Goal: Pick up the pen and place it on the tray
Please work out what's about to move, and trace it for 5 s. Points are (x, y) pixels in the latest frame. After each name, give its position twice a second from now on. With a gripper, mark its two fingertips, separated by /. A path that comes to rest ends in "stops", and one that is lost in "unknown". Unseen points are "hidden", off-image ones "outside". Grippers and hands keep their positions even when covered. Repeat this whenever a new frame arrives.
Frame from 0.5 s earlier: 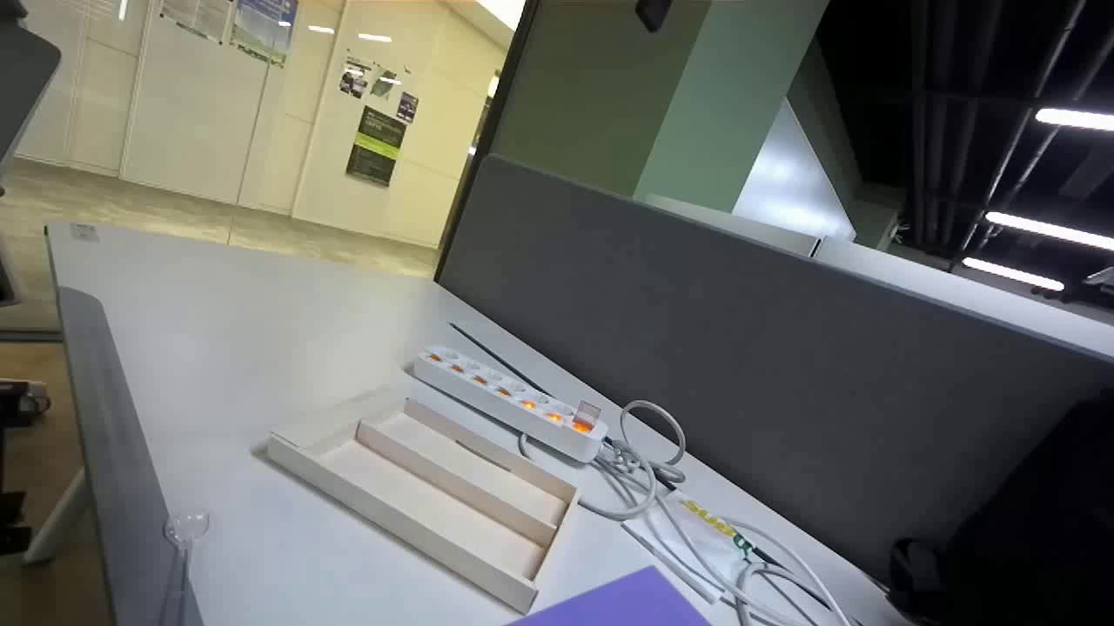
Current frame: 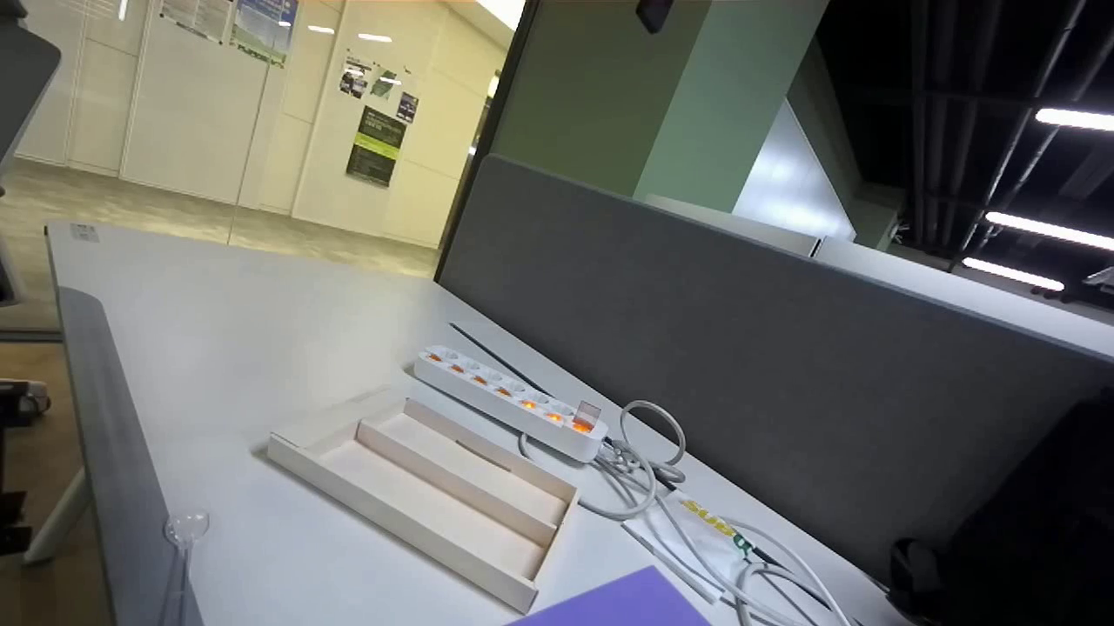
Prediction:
gripper: outside/(655, 22) (790, 6)/(660, 45) (748, 186)/(652, 209) (695, 326)/(642, 336) (730, 418)/(697, 406) (737, 432)/(700, 412) (727, 510)/(657, 449) outside/(666, 550) outside/(681, 573) outside outside

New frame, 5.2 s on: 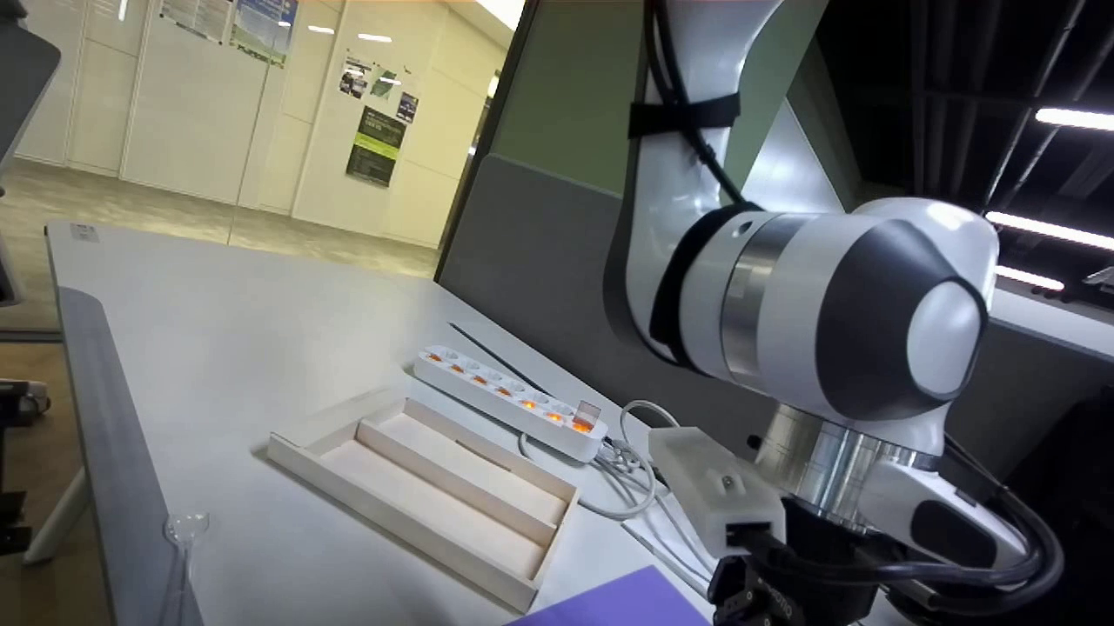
clear pen: hidden hidden hidden hidden hidden hidden hidden (564, 519) (539, 528) (521, 532) (516, 525)
gripper: outside outside outside outside outside (725, 619)/(722, 602) (663, 566)/(659, 552) (613, 534)/(609, 522) (588, 539)/(583, 528) (593, 555)/(588, 543) (583, 544)/(578, 533)

